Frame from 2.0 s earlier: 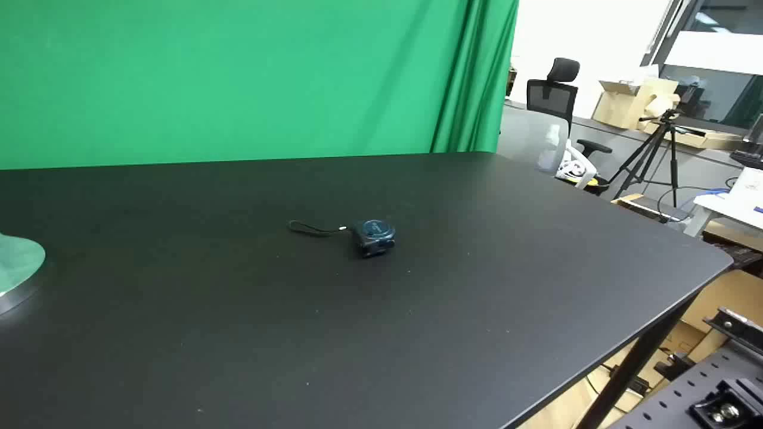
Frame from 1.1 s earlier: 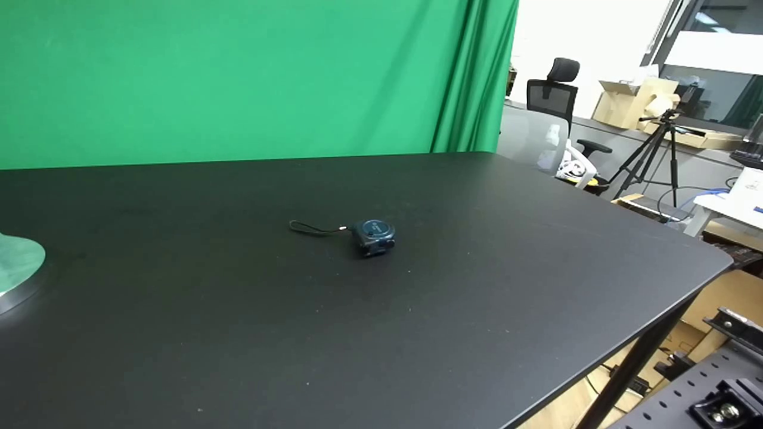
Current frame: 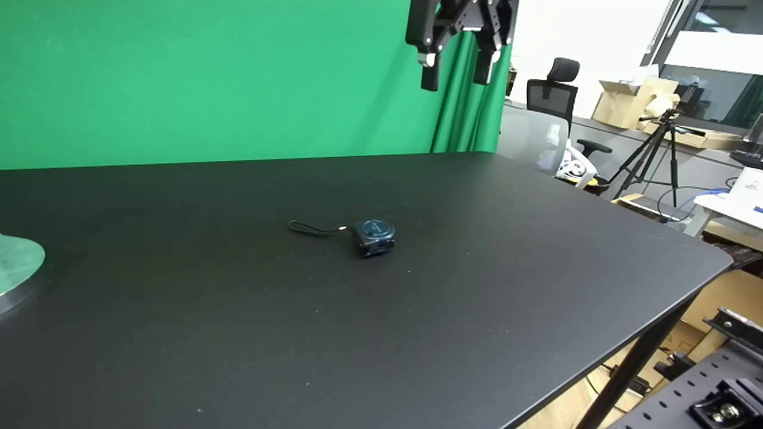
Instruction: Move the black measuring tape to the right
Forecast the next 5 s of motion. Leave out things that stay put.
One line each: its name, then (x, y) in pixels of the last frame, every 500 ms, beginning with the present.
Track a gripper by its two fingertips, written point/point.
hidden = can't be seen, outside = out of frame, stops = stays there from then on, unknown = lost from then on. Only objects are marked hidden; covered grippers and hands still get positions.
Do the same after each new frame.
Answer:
gripper: (476, 82)/(429, 88) (459, 93)/(413, 98) (428, 125)/(382, 130) (400, 167)/(355, 172) (368, 201)/(319, 206) (363, 209)/(311, 214) (376, 213)/(323, 218) (375, 221)/(322, 228) (385, 222)/(330, 231) (410, 211)/(357, 218) (419, 210)/(369, 216)

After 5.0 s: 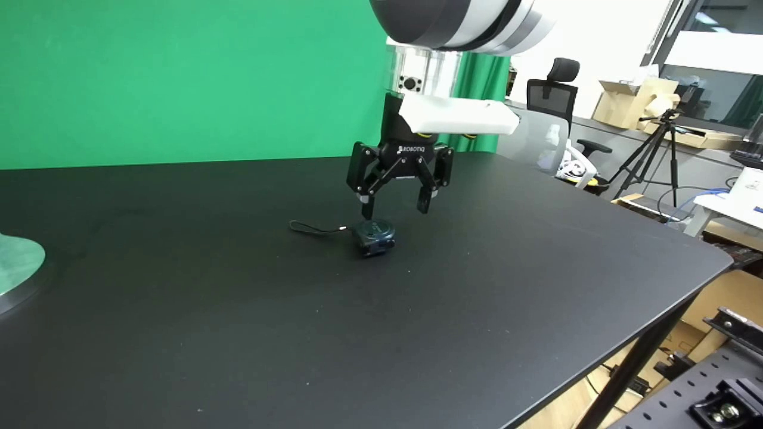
black measuring tape: (373, 237) (373, 237) (373, 237) (370, 238) (373, 229) (404, 212) (451, 200) (472, 212) (479, 230) (475, 241) (466, 241)
gripper: (419, 210)/(369, 216) (408, 215)/(359, 222) (400, 221)/(353, 230) (385, 234)/(349, 242) (380, 232)/(347, 239) (418, 206)/(384, 210) (467, 203)/(433, 200) (489, 214)/(456, 206) (496, 245)/(463, 238) (497, 245)/(457, 236) (484, 234)/(434, 227)

